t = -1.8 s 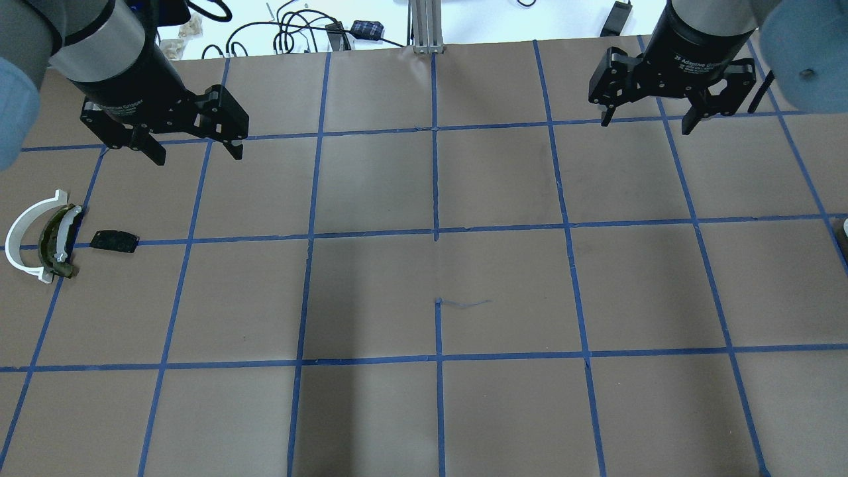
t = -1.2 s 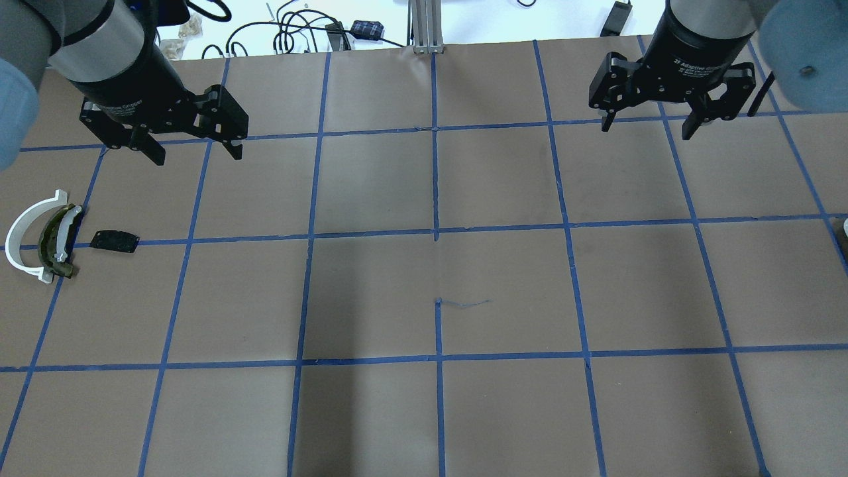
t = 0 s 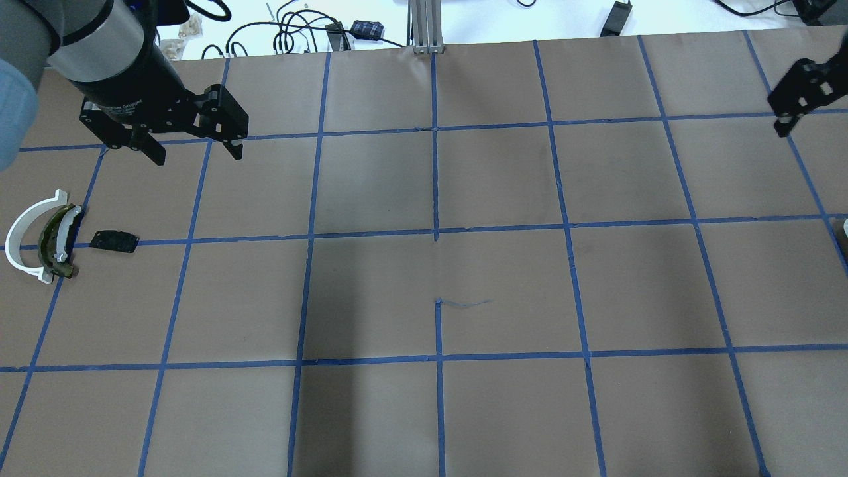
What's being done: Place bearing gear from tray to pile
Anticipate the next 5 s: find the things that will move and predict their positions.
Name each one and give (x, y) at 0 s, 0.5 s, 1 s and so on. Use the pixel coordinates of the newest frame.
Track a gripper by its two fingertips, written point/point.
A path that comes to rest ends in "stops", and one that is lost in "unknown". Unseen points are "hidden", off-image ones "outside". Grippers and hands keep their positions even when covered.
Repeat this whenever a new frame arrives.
robot's right gripper: (788, 126)/outside outside outside outside outside outside outside outside outside outside (789, 181)/(811, 181)

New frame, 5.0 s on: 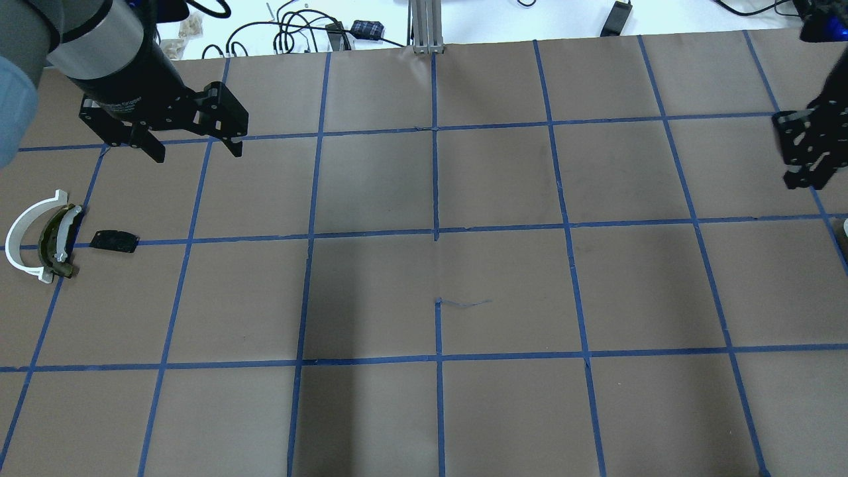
small black bearing gear: (804, 183) (629, 197) (545, 219) (472, 242) (439, 247) (460, 232) (466, 229) stops
robot's left gripper: (167, 157)/(237, 151) (167, 158)/(237, 152) (166, 158)/(237, 152) (166, 158)/(237, 153) (166, 156)/(236, 150) (199, 167)/(266, 156) (295, 170)/(356, 155) (385, 187)/(436, 170) (426, 216)/(464, 190) (445, 228)/(482, 204) (448, 236)/(484, 215)
robot's right gripper: (798, 181)/(820, 180) (624, 197)/(643, 200) (485, 233)/(499, 237) (433, 255)/(446, 259) (425, 233)/(457, 244) (517, 190)/(576, 204) (688, 182)/(757, 180) outside outside outside outside

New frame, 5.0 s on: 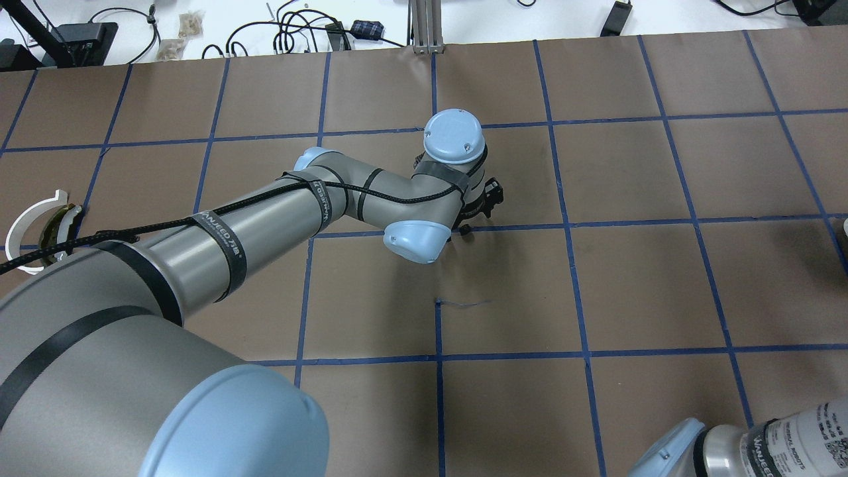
small black bearing gear: (466, 229) hidden hidden (400, 197) (287, 193) (145, 217) (104, 258) (98, 286) (105, 291) (112, 296) (113, 297)
small black bearing gear: hidden hidden hidden hidden (660, 212) (549, 220) (460, 238) (428, 251) (436, 255) (444, 259) (445, 260)
robot's left gripper: (448, 236)/(484, 214) (447, 244)/(475, 228) (451, 238)/(463, 231) (424, 213)/(436, 207) (295, 183)/(308, 179) (143, 214)/(156, 214) (94, 271)/(106, 271) (100, 283)/(113, 283) (90, 259)/(112, 258) (139, 220)/(168, 216) (253, 202)/(283, 196)
robot's right gripper: outside outside outside outside (766, 212)/(777, 211) (542, 221)/(552, 222) (440, 245)/(448, 246) (422, 241)/(449, 247) (464, 184)/(518, 197) (578, 148)/(646, 148) (590, 131)/(665, 130)

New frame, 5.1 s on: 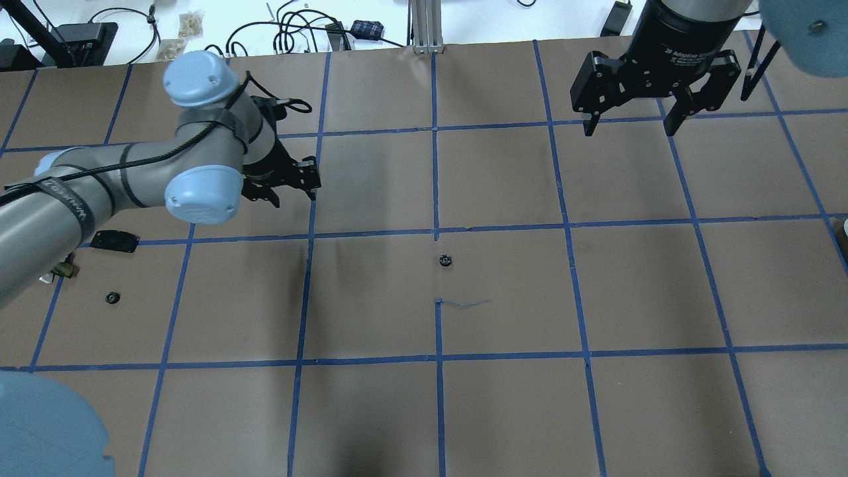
small black bearing gear: (445, 260) (445, 260) (445, 260) (445, 260) (445, 260) hidden hidden hidden (162, 209) (101, 253) (90, 267)
robot's left gripper: (277, 203)/(308, 196) (367, 230)/(405, 218) (407, 256)/(454, 242) (421, 261)/(463, 249) (430, 262)/(463, 253) (437, 263)/(452, 259) (413, 241)/(429, 238) (288, 204)/(304, 202) (155, 211)/(172, 212) (82, 254)/(98, 255) (89, 265)/(104, 265)

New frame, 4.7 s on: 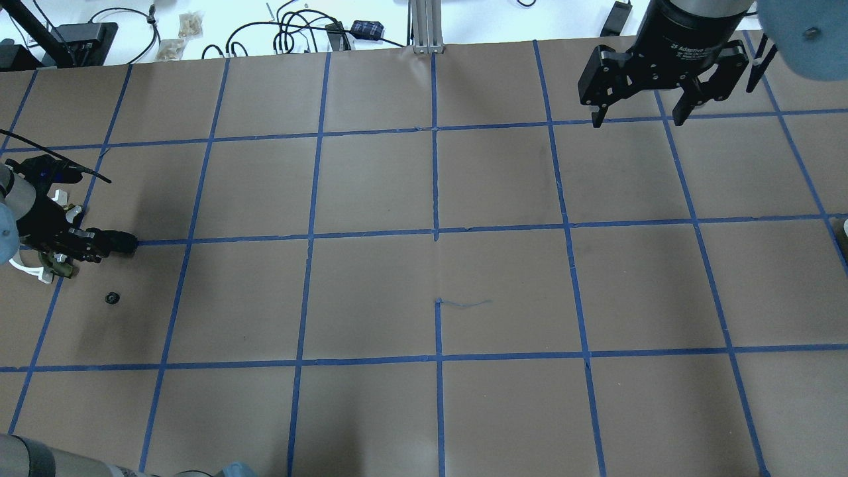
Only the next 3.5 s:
small black bearing gear: (91, 258) (89, 273) (96, 284) (101, 290) stops
robot's left gripper: (86, 258)/(102, 259) (85, 273)/(100, 273) (91, 286)/(106, 286) (85, 288)/(111, 287) (75, 234)/(122, 233) (160, 147)/(218, 143) (184, 145)/(252, 142) (190, 148)/(262, 147)

